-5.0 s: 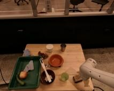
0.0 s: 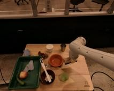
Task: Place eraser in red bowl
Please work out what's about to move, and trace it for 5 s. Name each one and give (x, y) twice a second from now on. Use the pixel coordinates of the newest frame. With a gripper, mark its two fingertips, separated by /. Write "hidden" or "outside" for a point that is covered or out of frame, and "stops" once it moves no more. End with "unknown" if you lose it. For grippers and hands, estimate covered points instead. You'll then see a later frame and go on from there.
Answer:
whiteboard eraser: (70, 60) (69, 60) (68, 59) (66, 59) (65, 58) (64, 58) (63, 57) (62, 57) (60, 56) (59, 56) (58, 55)
robot gripper: (69, 58)/(72, 63) (68, 58)/(71, 62) (66, 57)/(70, 62) (65, 57)/(69, 61) (64, 57)/(68, 60) (63, 56)/(66, 60) (61, 56)/(65, 59) (60, 55)/(64, 58) (59, 55)/(63, 58) (57, 55)/(62, 57) (56, 54)/(60, 56)

